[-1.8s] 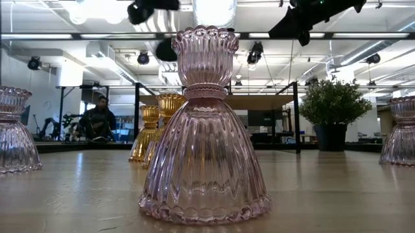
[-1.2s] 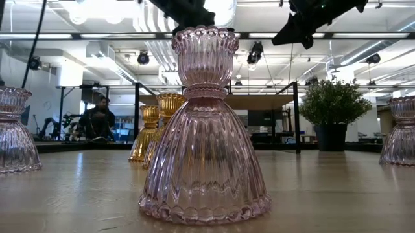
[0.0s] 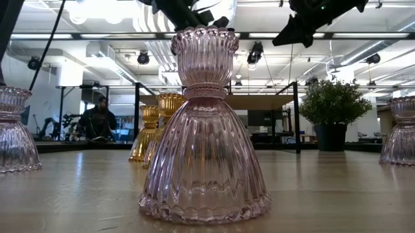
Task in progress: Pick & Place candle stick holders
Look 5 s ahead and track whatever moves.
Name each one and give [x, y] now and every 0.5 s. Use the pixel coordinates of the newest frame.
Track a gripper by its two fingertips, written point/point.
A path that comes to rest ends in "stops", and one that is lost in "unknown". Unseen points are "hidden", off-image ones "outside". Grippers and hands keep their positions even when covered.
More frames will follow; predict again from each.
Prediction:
robot's left gripper: [214, 53]/[215, 53] [216, 56]/[217, 55] [216, 56]/[217, 55] [220, 59]/[224, 57] [221, 58]/[222, 58] [218, 59]/[219, 59] [219, 57]/[220, 57] [220, 61]/[220, 61] [218, 64]/[222, 62] [214, 67]/[222, 64] [205, 59]/[215, 54]

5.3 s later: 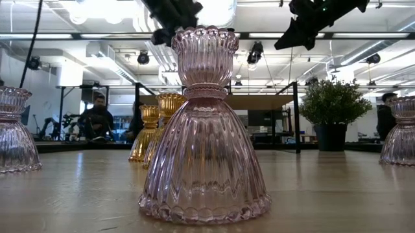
pink glass candlestick holder: [406, 131] [406, 131] [406, 131] [406, 131] [406, 131] [406, 131] [406, 131] [406, 131] [407, 131] [407, 131] [370, 126]
robot's left gripper: [189, 48]/[198, 43] [155, 33]/[160, 22] [119, 19]/[120, 8] [117, 21]/[117, 21] [109, 41]/[109, 40] [126, 31]/[126, 31] [129, 37]/[129, 37] stops
robot's right gripper: [274, 47]/[275, 48] [287, 49]/[288, 50] [320, 19]/[320, 19] [326, 19]/[326, 19] [352, 20]/[352, 20] [414, 35]/[414, 35] outside [401, 92]/outside [409, 106]/outside [414, 116]/outside [392, 113]/[394, 114]

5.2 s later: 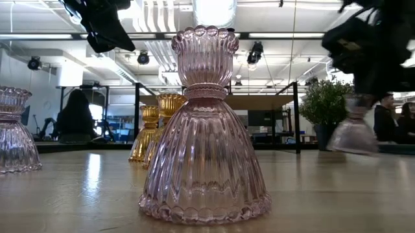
pink glass candlestick holder: [355, 124] [298, 101] [242, 78] [227, 63] [221, 50] [218, 43] [216, 40] [214, 36] [206, 32] [190, 39] [175, 53]
robot's left gripper: [131, 40]/[130, 39] [131, 39]/[131, 38] [143, 33]/[143, 33] [180, 34]/[180, 22] [210, 30]/[210, 17] [224, 31]/[226, 18] [226, 32]/[228, 20] [226, 30]/[227, 21] [217, 28]/[218, 20] [188, 13]/[191, 8] [171, 37]/[176, 35]
robot's right gripper: [359, 111]/[360, 112] [312, 119]/[313, 119] [251, 78]/[251, 79] [232, 34]/[232, 35] [229, 34]/[229, 35] [225, 28]/[226, 29] [224, 25]/[224, 26] [224, 24]/[225, 26] [232, 6]/[234, 20] [283, 34]/[286, 41] [306, 66]/[311, 71]

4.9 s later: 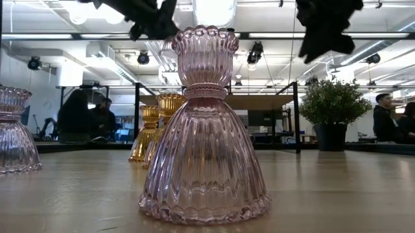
pink glass candlestick holder: [174, 50] [175, 67] [173, 80] [169, 89] stops
robot's left gripper: [174, 31]/[179, 28] [174, 62]/[180, 60] [174, 76]/[179, 75] [166, 83]/[172, 81] [166, 83]/[172, 82] [167, 84]/[173, 82] [167, 84]/[174, 82] [166, 85]/[173, 83] [163, 82]/[174, 79] [157, 80]/[168, 77] [150, 67]/[159, 60]
robot's right gripper: [300, 59]/[304, 64] [309, 74]/[313, 77] [309, 74]/[312, 77] [310, 74]/[312, 76] stops

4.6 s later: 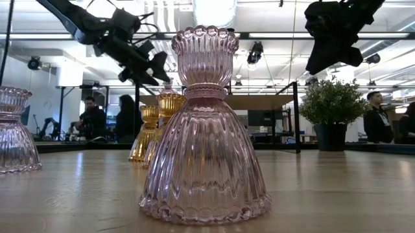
amber glass candlestick holder: [148, 133] [148, 133] [148, 133] [148, 133] [148, 133] [148, 133] [148, 133] [148, 133] [149, 129] [153, 108] [161, 78]
robot's left gripper: [156, 78]/[167, 74] [149, 62]/[158, 54] [148, 31]/[148, 16] [148, 18]/outside [125, 59]/[121, 44] [131, 93]/[128, 83] [138, 116]/[135, 110] [151, 121]/[146, 117] [164, 127]/[161, 123] [165, 114]/[163, 110] [172, 64]/[174, 57]
robot's right gripper: [307, 71]/[310, 74] [307, 71]/[309, 73] [306, 46]/[306, 46] [321, 35]/[321, 35] [329, 47]/[329, 47] [328, 49]/[328, 49] [328, 49]/[328, 49] [328, 49]/[328, 49] [327, 50]/[327, 50] stops

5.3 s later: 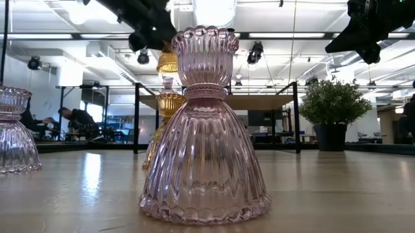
amber glass candlestick holder: [170, 52] [171, 68] [172, 80] [172, 83] stops
robot's left gripper: [177, 44]/[182, 39] [173, 62]/[180, 59] [175, 73]/[182, 71] [174, 77]/[181, 75] [174, 78]/[182, 77] [175, 77]/[182, 76] [172, 77]/[183, 75] [174, 75]/[185, 74] [173, 74]/[189, 71] [183, 41]/[197, 32] outside

